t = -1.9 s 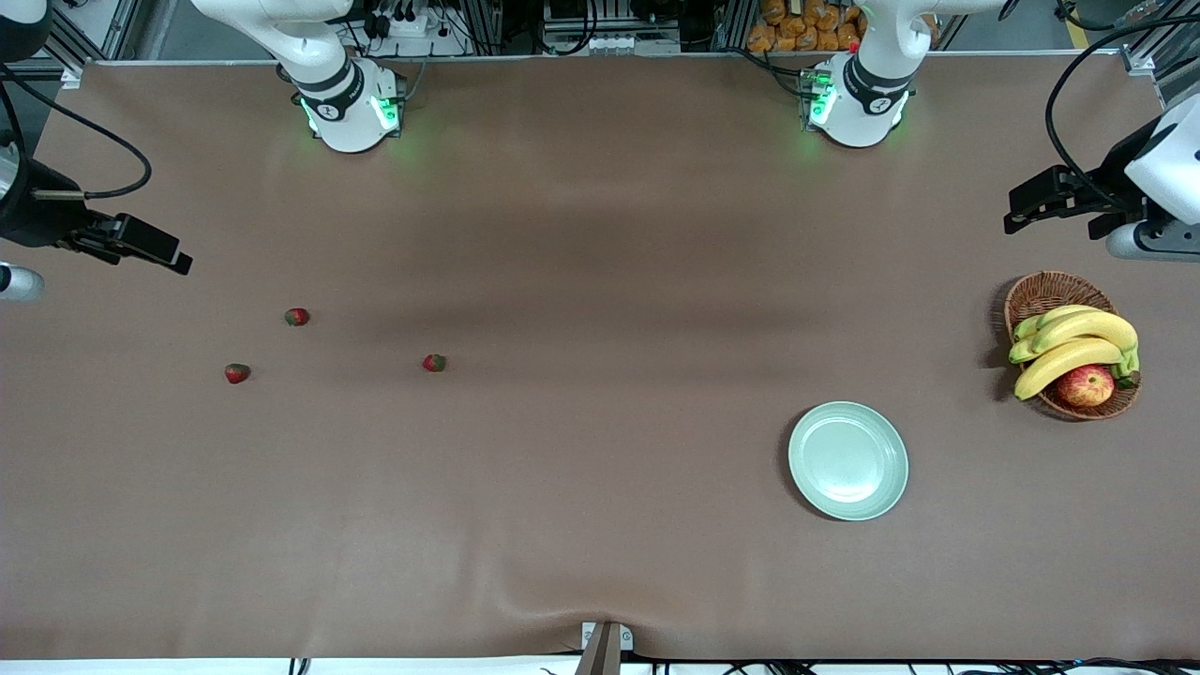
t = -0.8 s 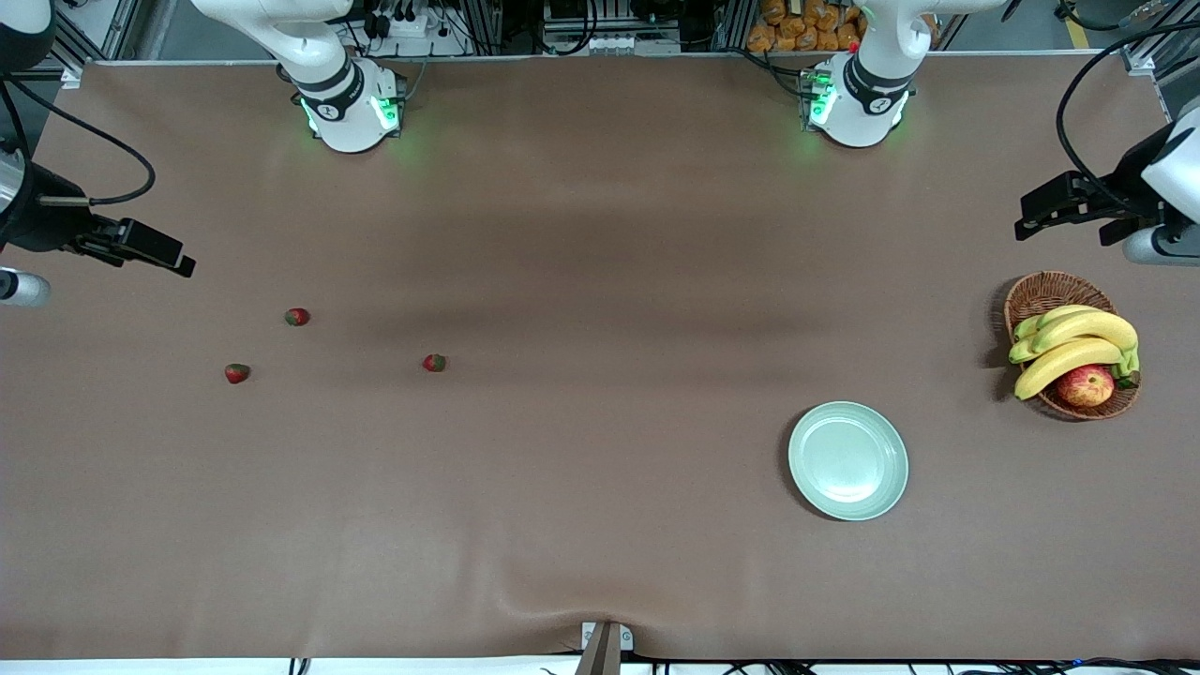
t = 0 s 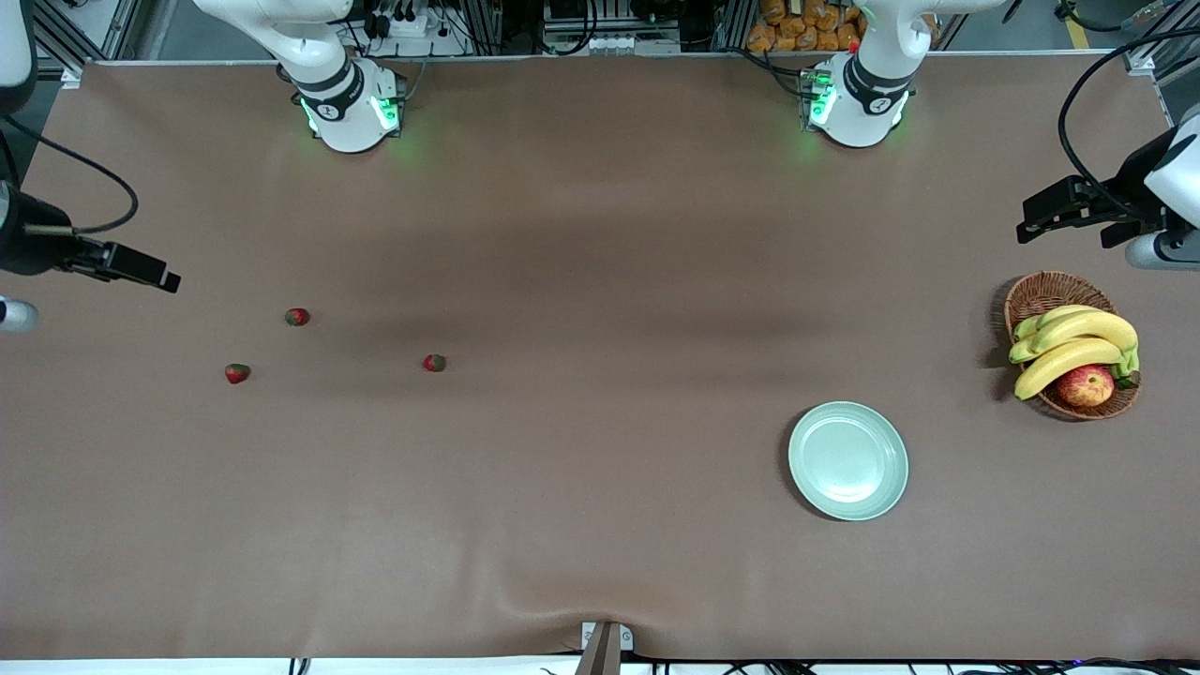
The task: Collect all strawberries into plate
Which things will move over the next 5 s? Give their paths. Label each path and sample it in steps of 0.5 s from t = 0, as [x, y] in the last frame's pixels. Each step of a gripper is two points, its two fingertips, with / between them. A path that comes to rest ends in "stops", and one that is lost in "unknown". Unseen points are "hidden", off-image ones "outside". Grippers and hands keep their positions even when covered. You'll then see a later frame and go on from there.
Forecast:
red strawberry: [236, 373] [236, 373] [236, 373] [236, 373] [236, 373] [236, 373] [231, 372] [264, 370] [360, 364] [469, 351] [579, 338]
robot's left gripper: [1021, 238]/[1099, 241] [1020, 241]/[1097, 244] [1011, 249]/[1087, 252] [966, 254]/[1039, 262] [958, 254]/[1031, 263] [959, 254]/[1032, 263] [955, 254]/[1028, 263] [922, 261]/[993, 269] [904, 262]/[974, 271] [881, 271]/[950, 278] [854, 291]/[918, 295]
robot's right gripper: [115, 275]/[176, 285] [137, 331]/[194, 344] [138, 344]/[186, 355] [175, 355]/[220, 365] [205, 361]/[246, 370] [235, 369]/[250, 372] [214, 369]/[229, 371] [258, 360]/[273, 366] [379, 352]/[391, 363] [521, 352]/[530, 366] [604, 330]/[612, 344]

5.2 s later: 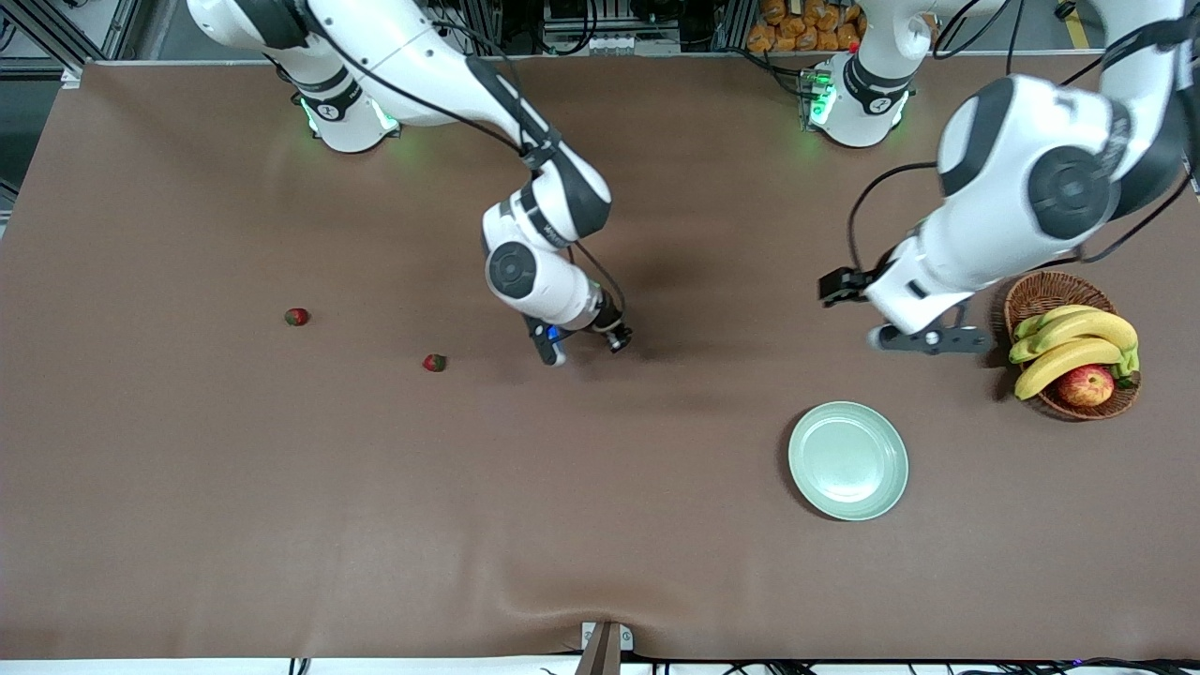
red strawberry: [615, 334] [641, 319] [656, 315] [656, 315] hidden hidden hidden hidden hidden hidden hidden
robot's left gripper: [829, 302]/[892, 304] [785, 315]/[843, 314] [754, 328]/[811, 326] [689, 316]/[742, 317] [634, 298]/[684, 304] [627, 304]/[675, 308] [632, 309]/[679, 313] [634, 311]/[677, 315] [639, 314]/[673, 317] [646, 318]/[662, 320] [662, 343]/[679, 344]
robot's right gripper: [619, 320]/[627, 333] [638, 303]/[647, 323] [623, 309]/[641, 352] [543, 342]/[566, 389] [443, 350]/[475, 394] [377, 360]/[419, 392] [390, 366]/[431, 389] [401, 361]/[432, 375] [419, 357]/[449, 370] [428, 360]/[442, 365] [425, 354]/[438, 360]

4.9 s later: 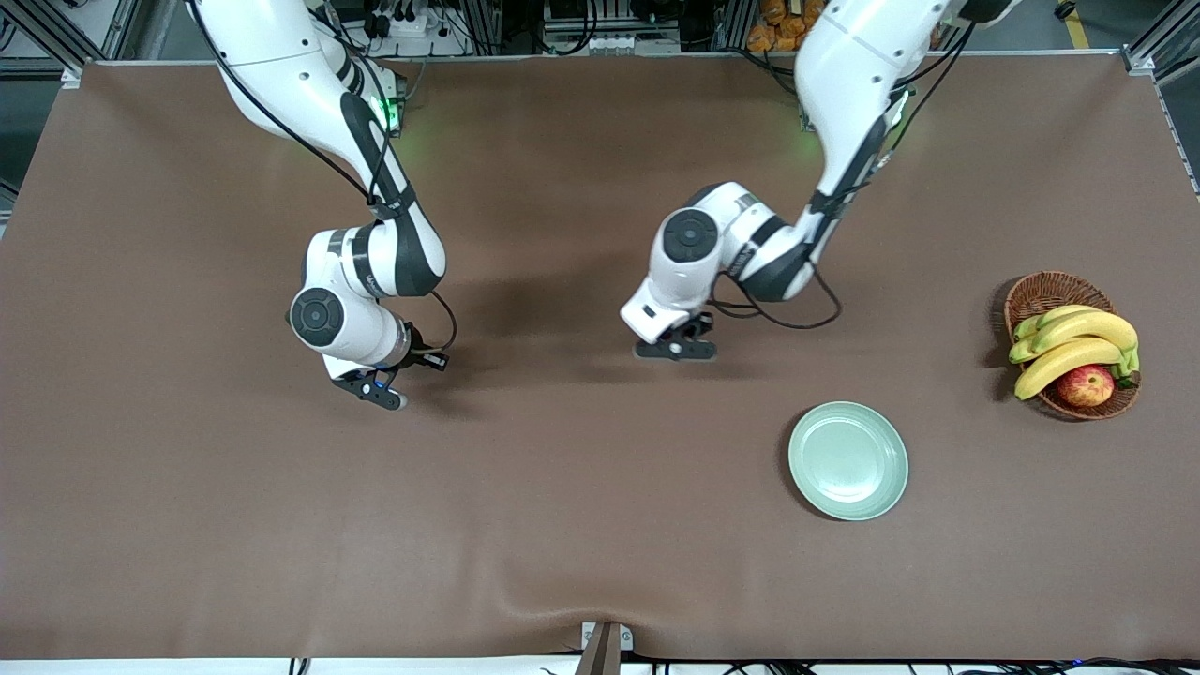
red strawberry: [433, 362] [448, 363] [494, 360] [562, 344] [603, 338] [643, 332] [643, 332] [643, 332] [643, 332] [643, 332] hidden
robot's left gripper: [657, 339]/[674, 340] [733, 376]/[751, 375] [815, 406]/[834, 406] [835, 443]/[853, 444] [830, 449]/[862, 451] [827, 456]/[880, 459] [814, 448]/[868, 450] [800, 440]/[854, 440] [741, 397]/[792, 391] [667, 343]/[712, 323] [636, 332]/[671, 302]
robot's right gripper: [425, 354]/[438, 360] [437, 358]/[450, 367] [494, 349]/[505, 361] [578, 333]/[586, 347] [633, 322]/[640, 335] [644, 318]/[657, 341] [591, 328]/[614, 372] [495, 336]/[528, 378] [395, 334]/[439, 367] [314, 335]/[361, 358] [276, 322]/[323, 337]

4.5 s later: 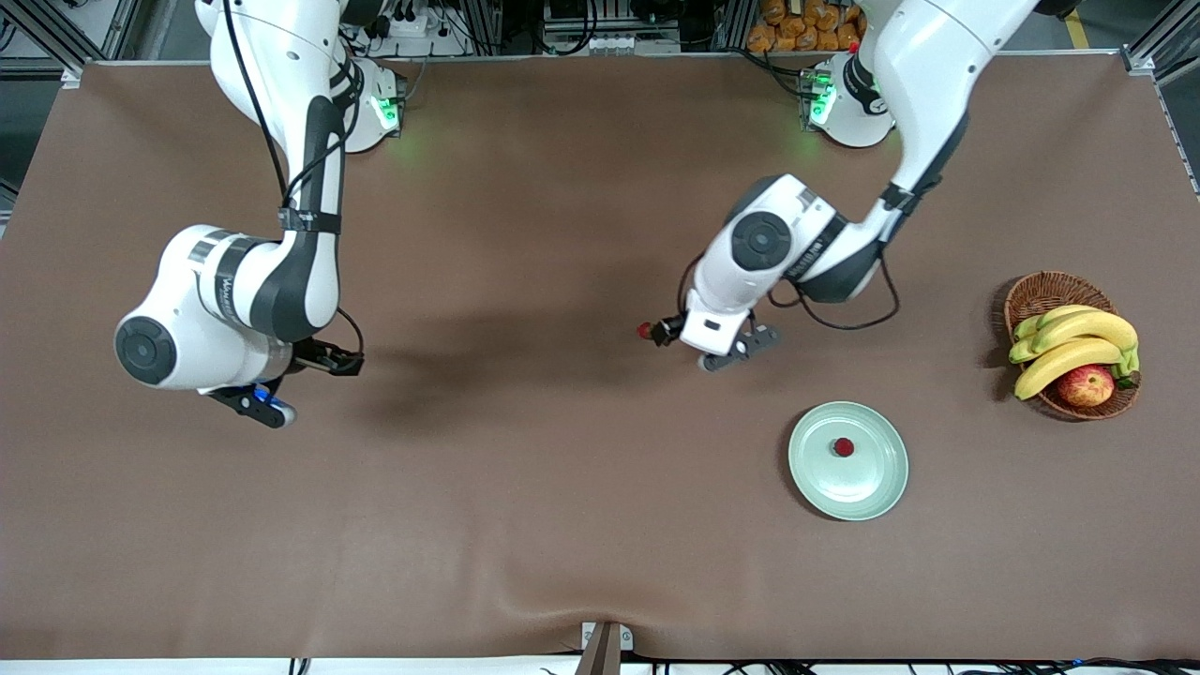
red strawberry: [643, 332] hidden hidden hidden hidden hidden hidden hidden hidden hidden [876, 486]
red strawberry: hidden hidden [296, 317] [296, 317] [296, 317] [300, 319] [321, 328] [360, 334] [476, 328] [608, 326] [631, 323]
robot's left gripper: [666, 342]/[711, 322] [636, 332]/[671, 302] [642, 349]/[671, 316] [632, 347]/[662, 314] [631, 347]/[660, 317] [639, 340]/[650, 329] [648, 367]/[660, 356] [762, 432]/[777, 423] [850, 453]/[866, 447] [869, 469]/[887, 464] [848, 477]/[898, 464]
robot's right gripper: [312, 335]/[359, 357] [274, 322]/[322, 337] [241, 314]/[288, 323] [272, 315]/[312, 322] [277, 314]/[297, 317] [291, 314]/[306, 315] [306, 329]/[321, 333] [352, 333]/[366, 340] [473, 325]/[486, 336] [598, 324]/[609, 336] [629, 317]/[641, 332]

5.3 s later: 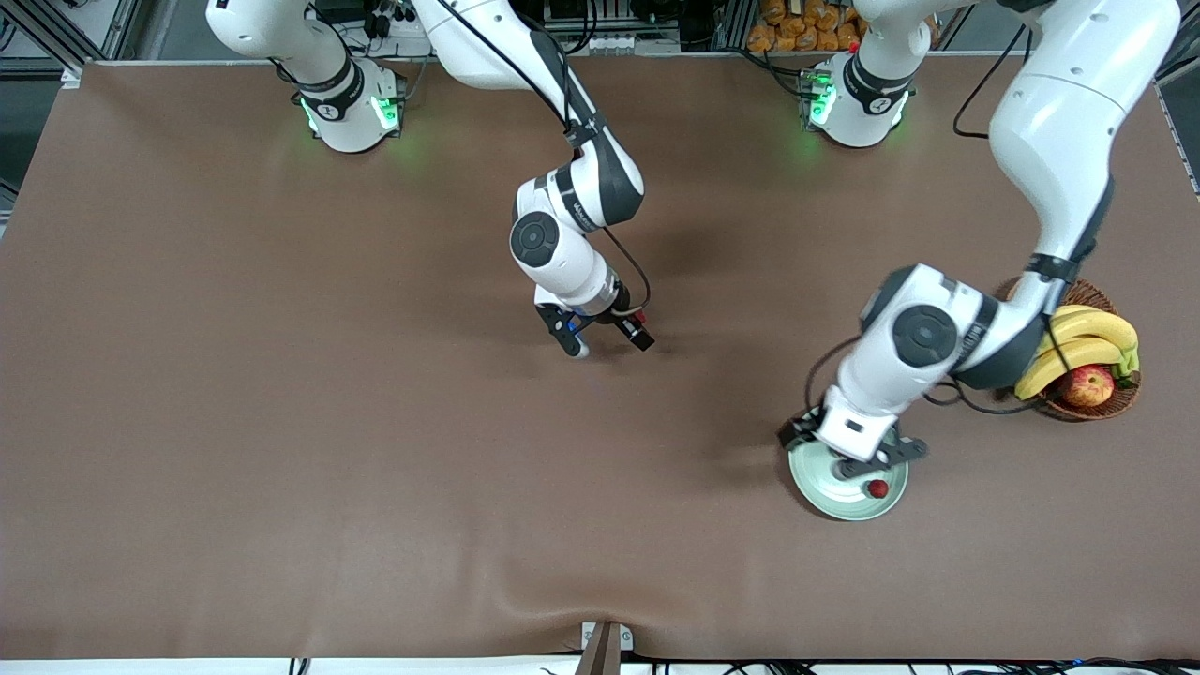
robot's left gripper: [791, 447]/[841, 433] [698, 399]/[743, 377] [647, 358]/[688, 332] [629, 344]/[660, 308] [621, 337]/[644, 298] [622, 344]/[642, 304] [626, 346]/[643, 308] [633, 339]/[639, 326] [629, 340]/[635, 327] [682, 392]/[691, 380] [801, 457]/[811, 445]
robot's right gripper: [625, 312]/[649, 341] [599, 324]/[626, 361] [540, 347]/[570, 389] [446, 361]/[479, 405] [321, 359]/[364, 395] [162, 330]/[218, 354] [125, 274]/[184, 288] [92, 244]/[155, 258] [68, 242]/[137, 257] [40, 229]/[111, 244] [37, 232]/[109, 246]

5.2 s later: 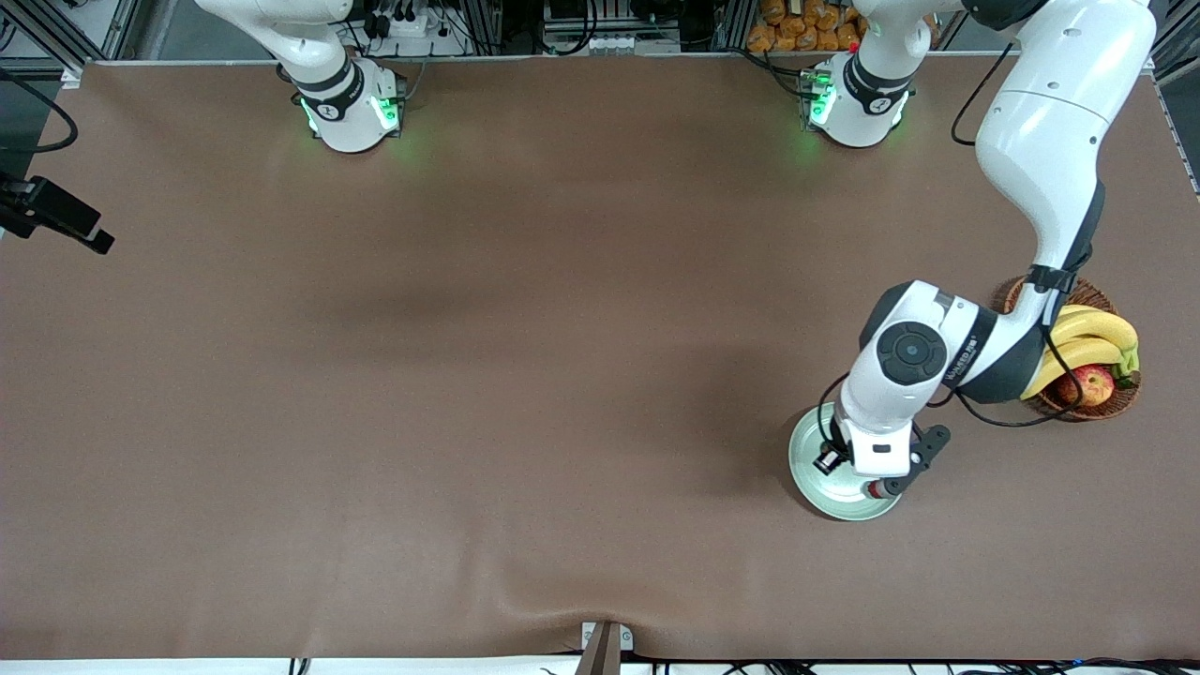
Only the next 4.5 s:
robot's left gripper: [829, 465]/[840, 453] [864, 484]/[876, 473] [862, 501]/[898, 469] [869, 472]/[916, 443] [893, 383]/[953, 363] [932, 283]/[1006, 276] [974, 219]/[1057, 222] [982, 206]/[1065, 210] stops

